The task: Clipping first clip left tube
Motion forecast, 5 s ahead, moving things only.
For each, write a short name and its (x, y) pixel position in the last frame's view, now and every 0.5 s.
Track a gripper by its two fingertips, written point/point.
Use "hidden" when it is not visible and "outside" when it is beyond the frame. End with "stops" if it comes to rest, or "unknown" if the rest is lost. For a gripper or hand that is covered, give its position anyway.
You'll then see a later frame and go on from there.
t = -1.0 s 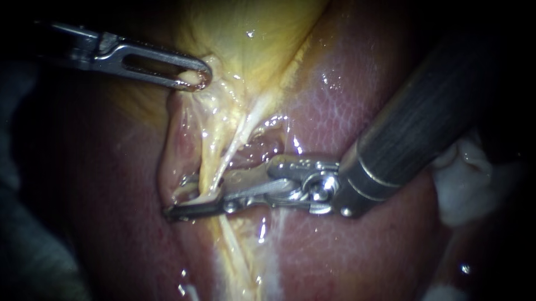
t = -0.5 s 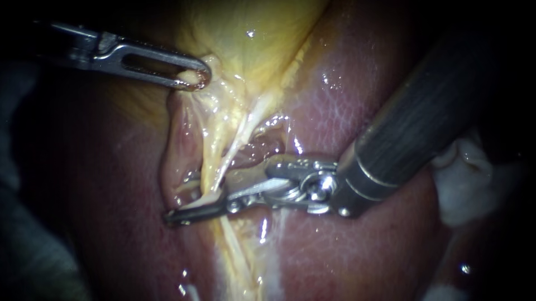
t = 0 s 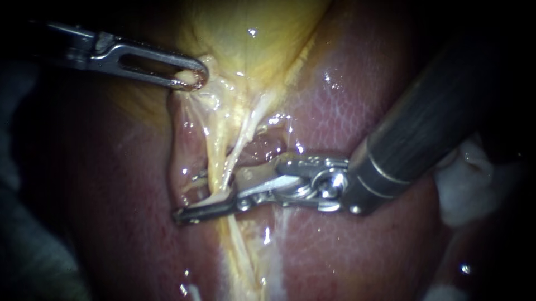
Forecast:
white surgical clip: (209, 192) (239, 187) (265, 184) (292, 177) (313, 175) (329, 175) (331, 178) (307, 187) (281, 191) (273, 193) (265, 192)
thin white tube: (227, 180) (251, 181) (259, 182) (263, 182) (261, 182) (259, 182) (259, 182) (259, 182) (260, 182) (264, 182) (266, 182)
right gripper: (191, 178)/(176, 218) (211, 177)/(205, 208) (238, 169)/(234, 207) (265, 161)/(260, 201) (285, 159)/(282, 201) (301, 159)/(300, 201) (301, 162)/(299, 207) (275, 170)/(272, 217) (250, 175)/(246, 220) (248, 177)/(243, 219) (240, 177)/(235, 219)

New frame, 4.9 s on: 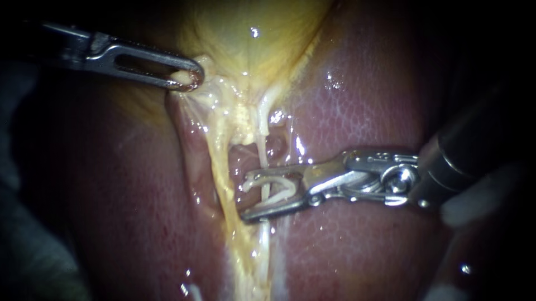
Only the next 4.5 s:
white surgical clip: (271, 191) (244, 196) (214, 212) (214, 217) (214, 223) (222, 223) (216, 223) (212, 223) stops
right gripper: (245, 176)/(241, 217) (219, 181)/(211, 223) (189, 198)/(185, 237) (188, 203)/(184, 243) (186, 208)/(184, 250) (191, 210)/(193, 252) (183, 211)/(189, 254) (179, 215)/(185, 247) (179, 218)/(181, 238) (178, 221)/(178, 232)

